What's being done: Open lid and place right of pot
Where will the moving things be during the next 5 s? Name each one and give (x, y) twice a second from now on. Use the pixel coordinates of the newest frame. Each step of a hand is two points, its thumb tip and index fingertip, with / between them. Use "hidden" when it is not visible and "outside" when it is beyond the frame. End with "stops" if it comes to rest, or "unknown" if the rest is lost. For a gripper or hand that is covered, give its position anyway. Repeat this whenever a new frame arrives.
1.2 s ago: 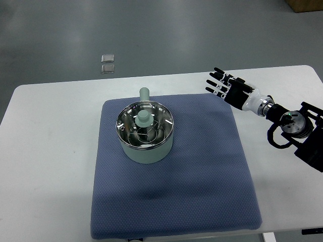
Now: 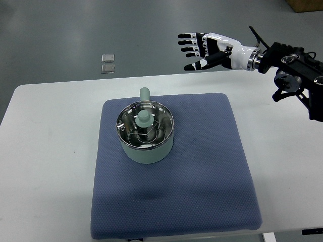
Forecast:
glass lid with green knob: (145, 124) (145, 124) (145, 124) (145, 124) (145, 124) (145, 124) (144, 124) (144, 124) (144, 122) (162, 110) (189, 108)
white and black robot hand: (185, 68)/(186, 55) (171, 95)/(138, 61) (161, 113)/(123, 91) (160, 120)/(122, 102) (154, 123)/(120, 110) (152, 121)/(126, 114) (150, 119)/(132, 117) (149, 118)/(133, 117) (149, 116)/(134, 115) (167, 103)/(153, 101) (195, 101)/(182, 98)

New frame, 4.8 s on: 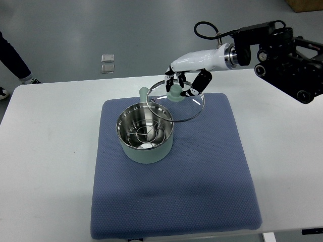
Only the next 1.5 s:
glass lid with green knob: (176, 101) (209, 119) (204, 137) (204, 137)
white and black robot hand: (182, 94)/(168, 91) (216, 113)/(202, 109) (214, 130)/(190, 114) (205, 96)/(190, 92)

